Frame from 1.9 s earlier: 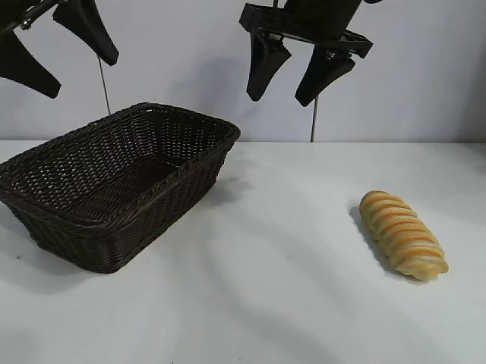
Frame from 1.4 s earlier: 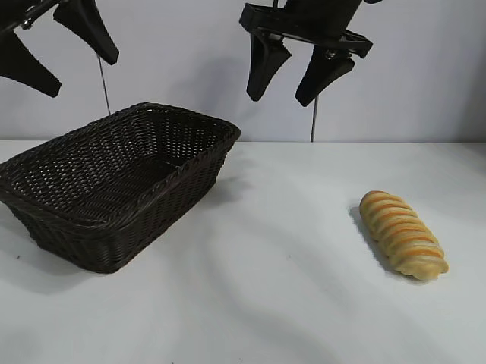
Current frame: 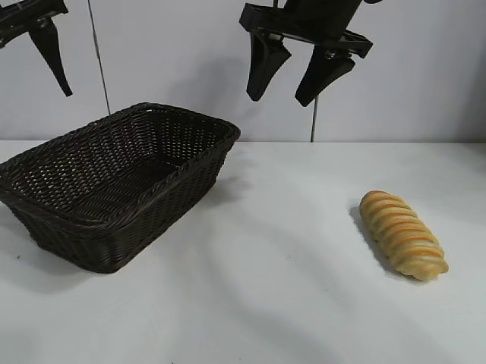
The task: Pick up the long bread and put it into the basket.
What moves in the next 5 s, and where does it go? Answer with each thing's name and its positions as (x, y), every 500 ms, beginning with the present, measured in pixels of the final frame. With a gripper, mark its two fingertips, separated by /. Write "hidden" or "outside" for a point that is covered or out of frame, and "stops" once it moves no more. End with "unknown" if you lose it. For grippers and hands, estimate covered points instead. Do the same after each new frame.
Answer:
dark wicker basket: (118, 185) (118, 185) (118, 185) (118, 185) (118, 185) (122, 184) (128, 184) (140, 177) (155, 167) (160, 164) (155, 171)
left gripper: (0, 123)/(69, 95) (0, 150)/(70, 117) (3, 178)/(72, 139) (10, 207)/(76, 161) (17, 235)/(80, 183) (33, 243)/(75, 202) (47, 240)/(62, 215) (54, 224)/(64, 205) (59, 205)/(70, 187) (49, 201)/(64, 186) (37, 201)/(55, 188)

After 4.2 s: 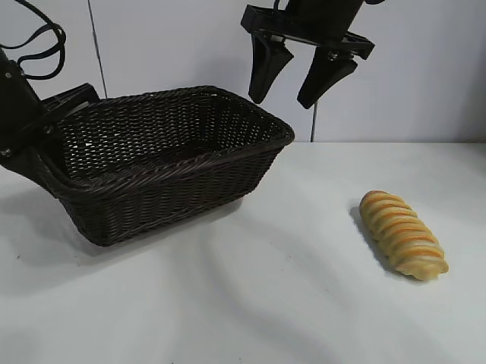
dark wicker basket: (162, 162) (158, 164) (153, 175) (169, 189) (174, 197) (175, 203) (176, 209) stops
left gripper: (59, 197)/(70, 182) (42, 203)/(60, 189) (33, 199)/(52, 187) (61, 199)/(81, 191) (65, 201)/(97, 194) (62, 203)/(109, 197) (58, 200)/(120, 195) (53, 162)/(111, 151) (62, 127)/(117, 106) (82, 111)/(135, 80) (88, 110)/(141, 77)
right gripper: (256, 102)/(305, 107) (256, 102)/(305, 107) (256, 102)/(305, 107) (256, 102)/(305, 107) (256, 102)/(305, 107) (256, 102)/(305, 107) (256, 102)/(305, 107) (256, 102)/(305, 107) (256, 102)/(305, 107) (256, 103)/(305, 107) (280, 103)/(329, 107)

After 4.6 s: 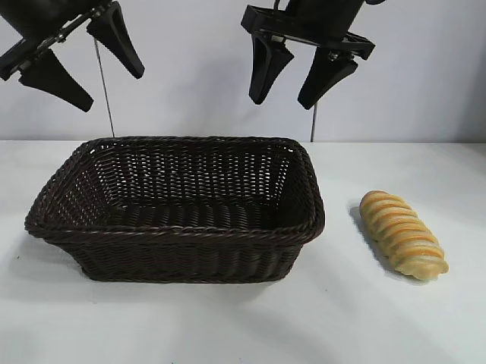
long ridged bread: (403, 235) (403, 235) (403, 235) (403, 235) (403, 235) (403, 235) (403, 235) (404, 236) (412, 200) (425, 138) (360, 148)
right gripper: (257, 103)/(305, 108) (290, 103)/(339, 107) (323, 103)/(372, 106) (356, 103)/(406, 105) (373, 156)/(425, 155) (389, 210)/(444, 208) (386, 223)/(437, 219) (393, 230)/(423, 224) (404, 195)/(429, 188) (416, 132)/(442, 124) (352, 143)/(377, 134)

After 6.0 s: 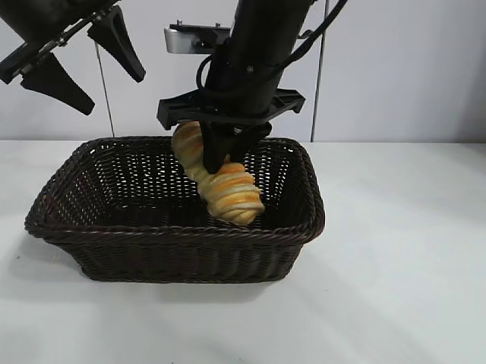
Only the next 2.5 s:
long ridged bread: (217, 174) (215, 173) (218, 187) (228, 213) stops
right gripper: (212, 172)/(235, 162) (210, 171)/(233, 162) (203, 176)/(239, 168) (201, 179)/(252, 167) (232, 112)/(286, 114) (269, 72)/(322, 84)

